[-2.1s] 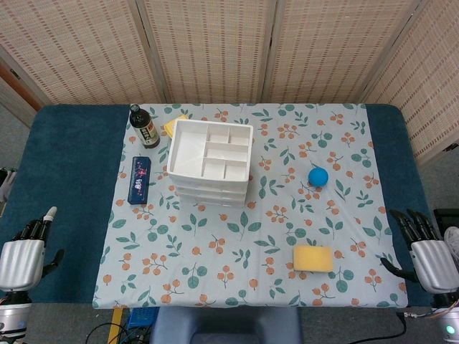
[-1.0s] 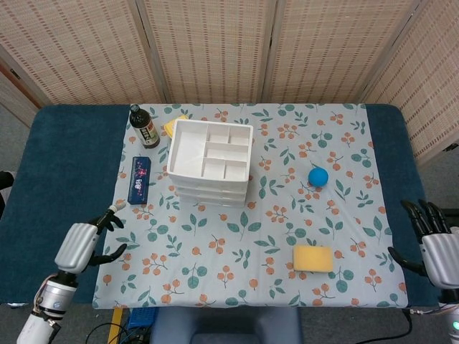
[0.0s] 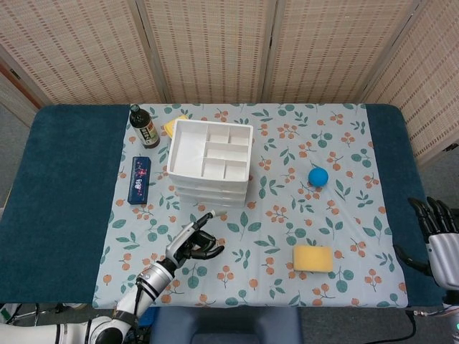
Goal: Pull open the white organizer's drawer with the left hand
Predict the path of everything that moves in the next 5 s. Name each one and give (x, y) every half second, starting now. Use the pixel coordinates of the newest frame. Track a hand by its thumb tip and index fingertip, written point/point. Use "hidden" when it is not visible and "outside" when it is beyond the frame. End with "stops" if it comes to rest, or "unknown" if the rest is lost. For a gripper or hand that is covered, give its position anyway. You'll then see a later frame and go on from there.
clear plastic drawer: (210, 165) (210, 165) (210, 165) (211, 164) (212, 164) (213, 164) (213, 165) (213, 167) (213, 175) (212, 180) (212, 181)
left robot hand: (222, 247)/(224, 211) (222, 225)/(217, 199) (214, 212)/(209, 190) (214, 207)/(209, 186) (217, 206)/(213, 187) (218, 205)/(214, 187) (218, 203)/(214, 188) (218, 205)/(213, 190) (217, 210)/(211, 196) (213, 216)/(207, 201) (211, 231)/(203, 206)

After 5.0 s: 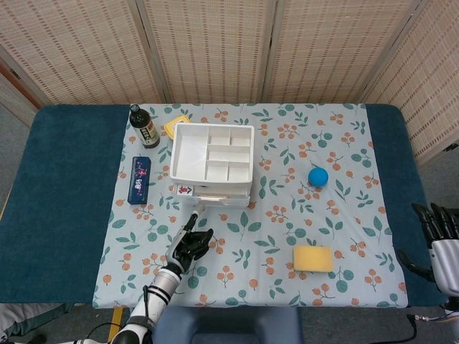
clear plastic drawer: (212, 181) (212, 181) (212, 181) (212, 181) (212, 182) (212, 190) (212, 202) (211, 205) stops
small black round piece: (204, 182) (204, 182) (204, 182) (204, 182) (204, 184) (204, 192) (204, 204) (203, 209) stops
white mahjong tile: (185, 190) (185, 190) (185, 190) (185, 190) (185, 192) (184, 201) (184, 214) (184, 219) (184, 220) (184, 220) hidden
shiny silver packet: (214, 184) (214, 184) (214, 184) (214, 184) (213, 186) (213, 195) (213, 208) (213, 212) stops
left robot hand: (211, 231)/(203, 206) (201, 234)/(204, 207) (192, 230)/(197, 199) (187, 221)/(191, 192) (187, 220)/(189, 194) (187, 228)/(191, 204) (188, 238)/(191, 217) (187, 244)/(191, 220) (179, 238)/(186, 213) (186, 222)/(197, 203) (206, 214)/(219, 202)
right robot hand: (399, 252)/(414, 204) (402, 252)/(418, 204) (408, 249)/(426, 202) (408, 250)/(426, 203) (407, 251)/(425, 204) (405, 252)/(423, 205) (403, 252)/(421, 205) (404, 252)/(422, 205) (407, 249)/(425, 201) (410, 246)/(428, 196) (411, 247)/(430, 197)

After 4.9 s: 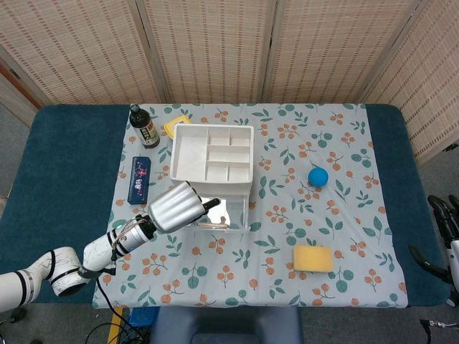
robot's left hand: (194, 214) (200, 212) (193, 211) (193, 209) (201, 212) (203, 209) (205, 210) (204, 209) (203, 209) (205, 208) (206, 206)

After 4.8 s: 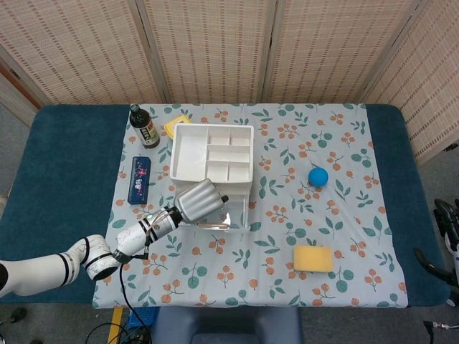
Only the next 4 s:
small black round piece: hidden hidden (167, 216) (158, 231) (152, 239) stops
left robot hand: (204, 211)/(224, 201) (199, 210)/(216, 198) (172, 217)/(183, 206) (156, 234)/(166, 224) (150, 242)/(160, 231) (147, 243)/(158, 226) (128, 233)/(136, 209) (98, 228)/(99, 200) (66, 242)/(62, 214)
right robot hand: (415, 249)/(436, 201) (414, 248)/(434, 199) (408, 248)/(427, 199) (405, 248)/(423, 199) (404, 248)/(423, 199) (404, 248)/(423, 199) (404, 248)/(421, 200) (396, 251)/(410, 203) (380, 257)/(387, 209)

